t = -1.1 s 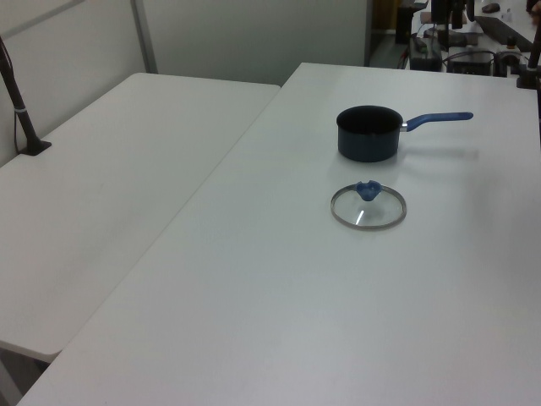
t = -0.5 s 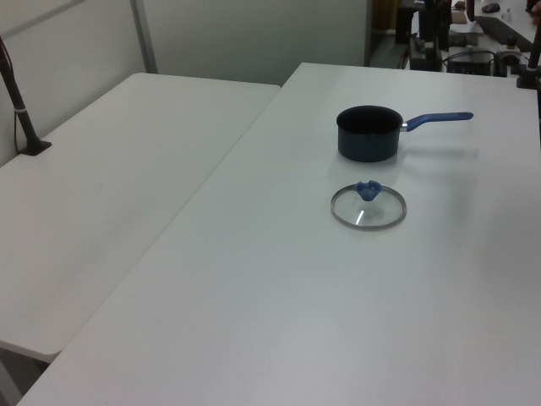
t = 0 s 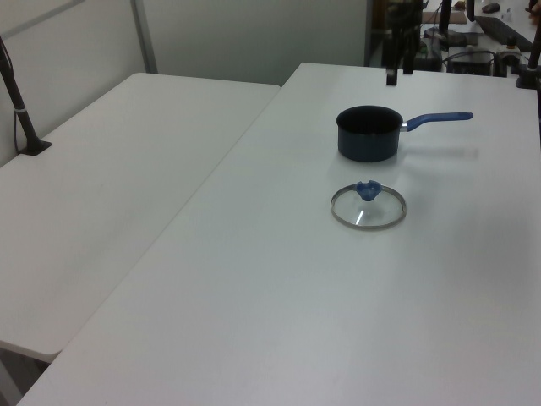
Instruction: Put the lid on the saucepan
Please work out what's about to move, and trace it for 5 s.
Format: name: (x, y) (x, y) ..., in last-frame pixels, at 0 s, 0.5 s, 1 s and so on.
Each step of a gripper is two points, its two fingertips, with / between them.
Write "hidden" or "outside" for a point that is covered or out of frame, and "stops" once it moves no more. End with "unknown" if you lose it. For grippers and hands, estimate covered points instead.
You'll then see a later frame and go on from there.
glass lid with blue knob: (369, 206) (369, 206) (369, 206) (369, 206) (368, 205) (367, 201) (368, 163) (373, 127) (388, 116) (381, 114) (372, 111)
gripper: (407, 77)/(391, 88) (399, 140)/(388, 156) (385, 175)/(376, 195) (376, 180)/(366, 199) (373, 186)/(366, 201) (371, 184)/(364, 198) (372, 140)/(365, 154) (379, 105)/(370, 117) (396, 97)/(385, 108) (390, 98)/(378, 109) (381, 94)/(367, 102)

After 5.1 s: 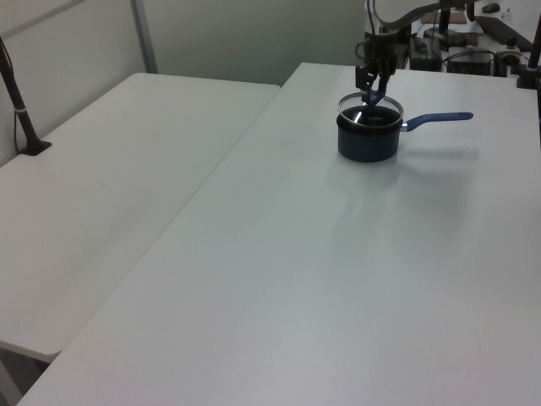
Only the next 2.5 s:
gripper: (381, 95)/(367, 103) (381, 100)/(367, 108) (384, 104)/(369, 111) (386, 100)/(365, 111) (396, 78)/(379, 92) (418, 62)/(401, 75)

